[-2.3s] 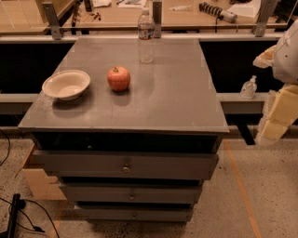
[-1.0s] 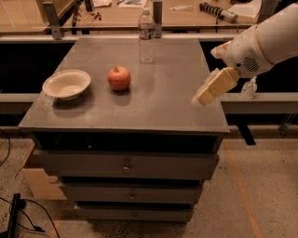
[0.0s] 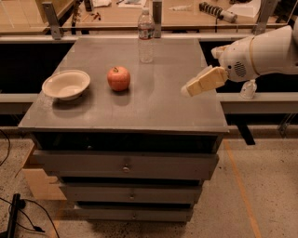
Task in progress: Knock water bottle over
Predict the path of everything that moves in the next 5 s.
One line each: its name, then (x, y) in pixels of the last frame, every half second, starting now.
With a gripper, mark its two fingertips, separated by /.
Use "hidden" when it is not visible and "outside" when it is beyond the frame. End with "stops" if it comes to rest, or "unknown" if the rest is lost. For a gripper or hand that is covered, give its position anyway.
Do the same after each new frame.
clear plastic water bottle: (146, 37) (146, 37) (146, 37) (146, 37) (146, 37) (146, 37) (146, 37) (149, 34) (152, 28) (155, 25) (159, 35)
robot gripper with yellow fingers: (183, 92)/(213, 52) (172, 82)/(203, 45) (160, 73)/(190, 40) (148, 65)/(179, 37) (140, 58)/(174, 33) (133, 52)/(168, 29) (128, 46)/(158, 29) (136, 41)/(150, 32) (142, 35)/(149, 30) (146, 35)/(152, 30) (150, 46)/(155, 39)

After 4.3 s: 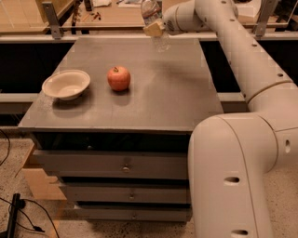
clear plastic water bottle: (154, 22) (158, 32) (159, 46) (158, 60) (158, 68) (161, 73) (165, 81) (167, 86) (166, 82) (166, 81) (166, 86)
robot gripper with yellow fingers: (145, 31)/(151, 27) (149, 42)/(154, 36) (151, 57)/(154, 49) (151, 70)/(154, 62) (152, 78)/(155, 68) (154, 80)/(158, 68) (155, 82)/(161, 66) (157, 79)/(169, 50) (159, 77)/(174, 44) (168, 70)/(184, 37) (186, 55)/(206, 23)

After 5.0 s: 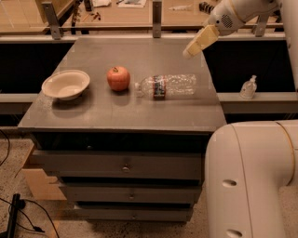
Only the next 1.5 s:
robot gripper with yellow fingers: (186, 55)/(206, 23) (207, 39)/(224, 13) outside outside

